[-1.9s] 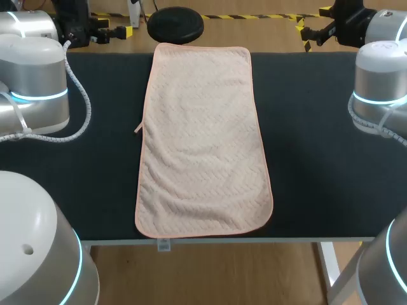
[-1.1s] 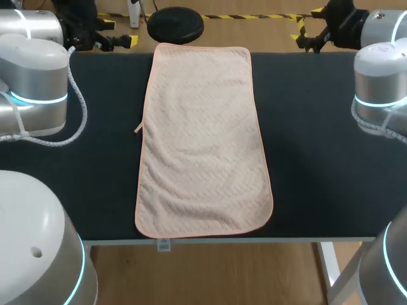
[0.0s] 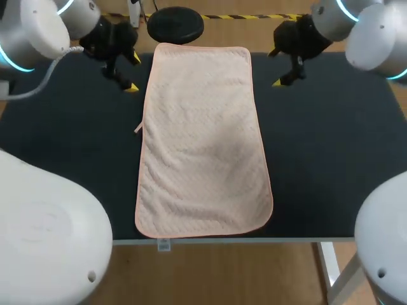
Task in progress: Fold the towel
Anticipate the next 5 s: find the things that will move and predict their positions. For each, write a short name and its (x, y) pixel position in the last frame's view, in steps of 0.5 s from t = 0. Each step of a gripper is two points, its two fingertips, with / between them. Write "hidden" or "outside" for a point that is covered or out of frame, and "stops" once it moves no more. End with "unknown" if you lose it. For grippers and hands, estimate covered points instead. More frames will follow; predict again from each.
left gripper: (141, 63)/(139, 90) (146, 76)/(143, 101) (150, 86)/(145, 110) (148, 89)/(143, 113) (160, 96)/(156, 117) (161, 100)/(156, 121) (160, 104)/(156, 124) (160, 106)/(157, 127) (160, 109)/(158, 125) (160, 113)/(159, 118) (160, 114)/(159, 116)
right gripper: (268, 55)/(272, 86) (261, 69)/(260, 96) (258, 78)/(257, 105) (259, 79)/(258, 105) (249, 87)/(251, 111) (245, 92)/(248, 116) (245, 97)/(248, 119) (245, 101)/(247, 122) (245, 107)/(247, 122) (246, 111)/(247, 116) (247, 108)/(248, 116)

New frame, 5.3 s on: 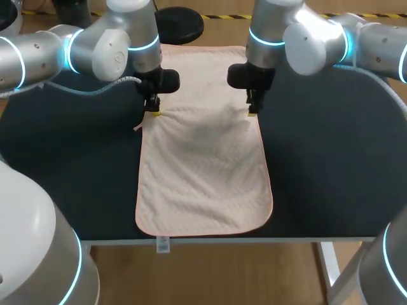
pink towel: (203, 146) (203, 145) (202, 144) (202, 137) (203, 111) (202, 69) (200, 41) (200, 47) (203, 80) (209, 108) (213, 117)
left gripper: (160, 114)/(159, 116) (160, 114)/(159, 116) (160, 112)/(159, 114) (159, 97)/(158, 99) (156, 55)/(155, 57) (155, 8)/(154, 10) outside (151, 0)/(151, 1) (155, 42)/(154, 45) (162, 78)/(161, 81) (167, 92)/(166, 95)
right gripper: (248, 106)/(249, 117) (247, 107)/(249, 124) (247, 111)/(247, 119) (250, 94)/(250, 96) (254, 47)/(254, 50) (256, 1)/(256, 4) outside (270, 0)/(270, 0) (266, 31)/(266, 33) (270, 69)/(270, 71) (266, 82)/(266, 85)

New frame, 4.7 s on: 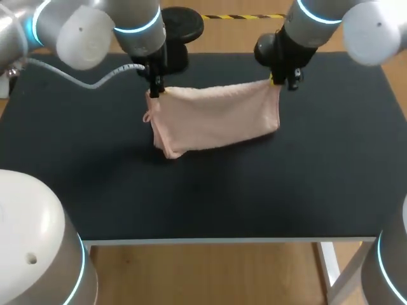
left gripper: (165, 91)/(165, 93) (168, 93)/(167, 95) (169, 91)/(169, 96) (168, 79)/(166, 96) (158, 80)/(152, 102) (143, 82)/(138, 107) (136, 84)/(134, 110) (132, 86)/(133, 113) stops
right gripper: (270, 81)/(270, 84) (264, 83)/(264, 85) (259, 80)/(259, 85) (258, 73)/(257, 89) (260, 72)/(257, 91) (258, 74)/(254, 93) (257, 75)/(254, 94) (255, 75)/(254, 95) (253, 75)/(246, 92) (266, 83)/(253, 94) (279, 102)/(262, 101)

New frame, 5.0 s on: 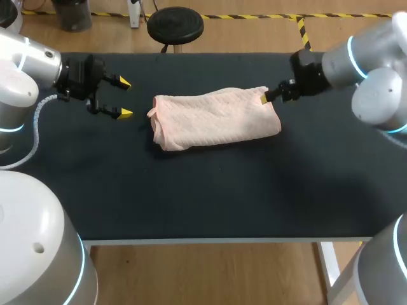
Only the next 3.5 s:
pink towel: (215, 119) (215, 119) (215, 119) (215, 119) (215, 119) (215, 119) (215, 118) (207, 115)
right gripper: (279, 102)/(262, 101) (279, 115)/(263, 98) (277, 116)/(265, 100) (273, 118)/(261, 102) (270, 117)/(258, 102) (266, 116)/(251, 100) (254, 109)/(251, 106) (235, 93)/(233, 90)

